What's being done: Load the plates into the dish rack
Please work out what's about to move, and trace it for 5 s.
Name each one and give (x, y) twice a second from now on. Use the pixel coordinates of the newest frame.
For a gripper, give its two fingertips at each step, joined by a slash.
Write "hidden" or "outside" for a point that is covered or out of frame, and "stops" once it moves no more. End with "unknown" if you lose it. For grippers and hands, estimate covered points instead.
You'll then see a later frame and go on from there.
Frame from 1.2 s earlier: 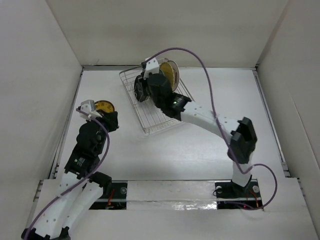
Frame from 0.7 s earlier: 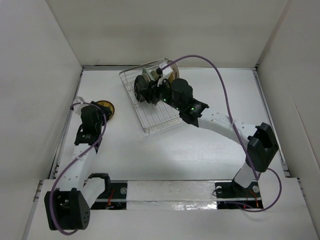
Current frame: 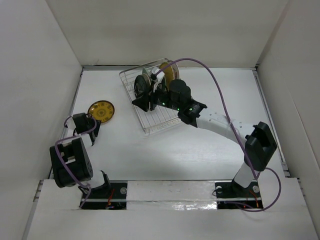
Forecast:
yellow patterned plate with dark rim: (101, 112) (101, 111) (100, 105) (110, 101) (128, 111) (136, 95) (138, 79) (138, 86) (136, 89) stops
robot's left gripper: (97, 126)/(98, 121) (96, 122)/(96, 121) (88, 110)/(88, 110) (98, 112)/(98, 112) (116, 115)/(116, 115) (110, 109)/(123, 108) (95, 110)/(115, 108) stops
robot's right gripper: (132, 102)/(135, 97) (131, 103)/(135, 98) (127, 108)/(135, 99) (125, 107)/(133, 97) (134, 102)/(140, 96) (140, 101)/(140, 101) (144, 61)/(144, 61) (146, 76)/(146, 76) (140, 85)/(142, 84) (136, 71)/(154, 65) (178, 107)/(194, 102)

